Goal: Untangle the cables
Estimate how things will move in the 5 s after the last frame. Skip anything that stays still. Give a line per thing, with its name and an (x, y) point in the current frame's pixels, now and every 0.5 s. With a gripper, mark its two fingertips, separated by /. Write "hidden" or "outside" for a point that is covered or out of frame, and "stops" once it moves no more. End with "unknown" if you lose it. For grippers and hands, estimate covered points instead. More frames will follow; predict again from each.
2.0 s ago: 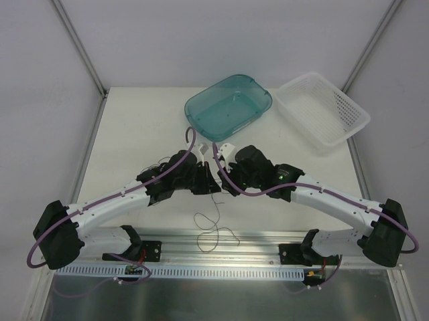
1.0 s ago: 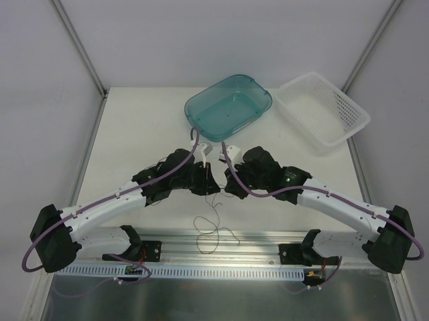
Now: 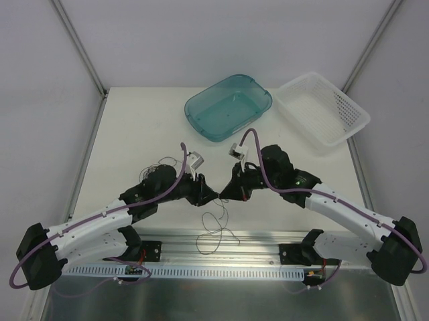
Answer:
robot's left gripper: (213, 189)/(218, 194) (217, 196)/(221, 203) (222, 202)/(222, 203) (221, 195)/(222, 195) (221, 191)/(221, 191) (221, 191)/(221, 191) (222, 191)/(222, 191) (221, 191)/(222, 191) (221, 190)/(222, 191) (220, 190)/(221, 191) (222, 195)/(228, 201)
robot's right gripper: (219, 196)/(219, 196) (220, 195)/(220, 195) (222, 197)/(222, 197) (231, 187)/(238, 181) (224, 193)/(228, 192) (223, 183)/(226, 184) (221, 183)/(223, 184) (218, 185)/(220, 186) (219, 186)/(219, 186) (229, 188)/(229, 188) (228, 189)/(228, 189)

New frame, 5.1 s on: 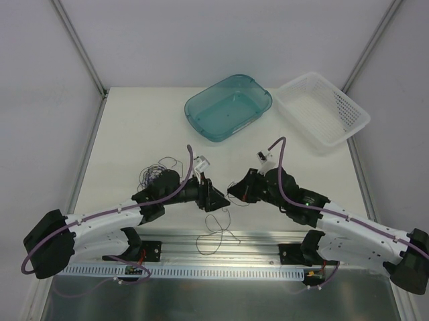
thin dark cable: (222, 220) (221, 219) (221, 219) (220, 220) (219, 219) (217, 217) (216, 216) (215, 213) (215, 211) (216, 213) (217, 215)
robot's left gripper: (224, 195)/(230, 201) (229, 195)/(229, 196) (226, 191)/(227, 192) (222, 191)/(222, 191) (223, 192)/(223, 192) (214, 184)/(214, 184) (211, 182)/(212, 182) (217, 182)/(217, 182) (201, 172)/(202, 172) (201, 172)/(217, 182) (218, 179)/(230, 197)
robot's right gripper: (228, 190)/(228, 190) (228, 190)/(228, 190) (229, 188)/(229, 188) (232, 192)/(232, 192) (227, 193)/(227, 193) (221, 187)/(221, 187) (211, 185)/(211, 185) (189, 169)/(189, 169) (211, 159)/(211, 159) (227, 176)/(227, 176) (228, 177)/(228, 177)

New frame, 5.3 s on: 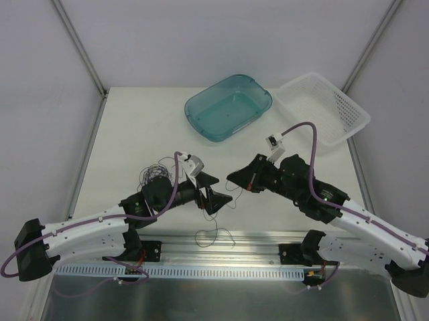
thin dark cable: (218, 217) (215, 215) (214, 210) (213, 205) (213, 201) (213, 199) (214, 196) (220, 197) (214, 217) (214, 223) (216, 222)
robot's left gripper: (219, 180)/(232, 196) (231, 185)/(231, 185) (223, 178)/(223, 178) (221, 175)/(222, 175) (223, 169)/(224, 169) (223, 165)/(224, 165) (210, 160)/(211, 160) (185, 153)/(202, 146) (155, 165)/(179, 161) (137, 159)/(163, 160) (130, 161)/(156, 161)
robot's right gripper: (228, 176)/(228, 176) (227, 178)/(227, 178) (240, 179)/(255, 176) (234, 197)/(247, 192) (214, 191)/(224, 185) (205, 184)/(210, 181) (218, 178)/(218, 178) (236, 173)/(236, 173) (228, 210)/(237, 205) (219, 215)/(235, 201) (227, 214)/(242, 198)

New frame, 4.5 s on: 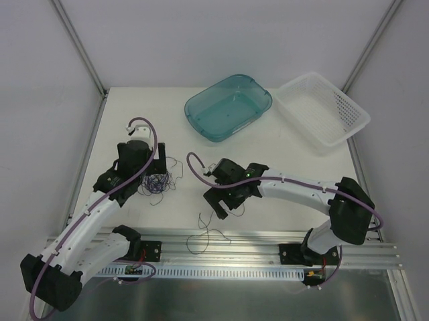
thin dark cable: (214, 223) (216, 222) (217, 209) (223, 181) (310, 57) (315, 83) (338, 61) (331, 79) (317, 117) stops
robot's left gripper: (136, 160)/(162, 160) (129, 162)/(156, 161) (129, 162)/(156, 162) (129, 162)/(156, 162) (129, 162)/(156, 162) (131, 162)/(157, 163) (131, 163)/(157, 163) (132, 163)/(158, 164) (133, 164)/(158, 165) (139, 166)/(164, 167) (146, 180)/(167, 177)
robot's right gripper: (220, 216)/(236, 201) (228, 212)/(243, 197) (237, 202)/(243, 198) (245, 146)/(245, 146) (311, 73)/(311, 73) (336, 74)/(336, 74) (352, 47)/(352, 47) (350, 63)/(350, 63) (321, 103)/(329, 117) (299, 113)/(321, 123) (237, 186)/(258, 183)

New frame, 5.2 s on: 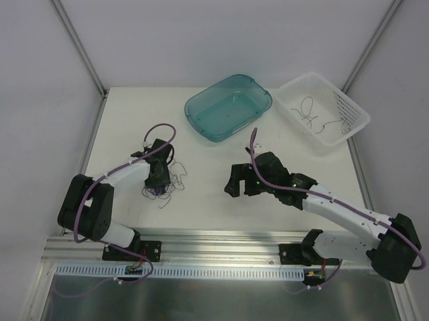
tangled bundle of purple and black cables: (162, 185) (172, 186) (175, 187) (171, 187) (167, 186) (172, 186) (178, 188) (185, 189) (182, 185) (152, 166) (138, 170)
thin dark cable: (169, 181) (180, 182) (184, 183) (198, 180) (216, 176) (233, 172) (241, 171) (249, 169) (253, 167) (256, 157) (255, 155)
robot's left gripper: (156, 186)/(164, 184) (174, 188)/(175, 187) (176, 189)/(177, 189) (177, 190)/(178, 189) (171, 186)/(172, 186) (176, 174)/(178, 172) (156, 179)/(173, 172) (174, 184)/(191, 179) (181, 183)/(182, 183) (146, 163)/(147, 162) (134, 169)/(136, 167)
robot's right gripper: (226, 188)/(245, 185) (201, 183)/(217, 184) (195, 182)/(205, 187) (201, 185)/(201, 185) (260, 164)/(260, 164) (310, 144)/(310, 144) (303, 145)/(303, 145) (293, 145)/(293, 145) (301, 149)/(301, 149) (338, 146)/(338, 146) (352, 140)/(352, 140)

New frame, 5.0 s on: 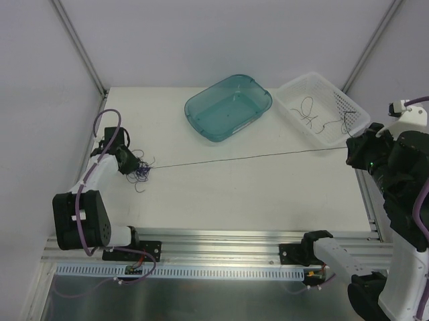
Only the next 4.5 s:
tangled bundle of purple and black cables: (138, 171) (131, 170) (130, 170) (148, 178) (156, 182) (153, 181) (149, 180) (150, 180) (153, 181) (156, 182)
thin dark cable: (255, 155) (250, 160) (244, 168) (237, 184) (235, 191) (249, 178) (270, 160) (281, 165) (286, 177) (290, 188)
robot's left gripper: (134, 169)/(136, 167) (115, 166)/(118, 163) (123, 168)/(125, 167) (150, 175)/(151, 174) (154, 178)/(156, 177) (153, 178)/(155, 177) (143, 176)/(144, 175) (147, 176)/(149, 175) (149, 171)/(168, 165) (148, 171)/(168, 166)
robot's right gripper: (352, 139)/(352, 139) (363, 136)/(363, 136) (313, 155)/(313, 155) (259, 185)/(278, 181) (204, 206)/(215, 194) (204, 204)/(204, 204) (258, 160)/(258, 160) (263, 168)/(263, 168) (267, 180)/(288, 180) (288, 174)/(307, 187)

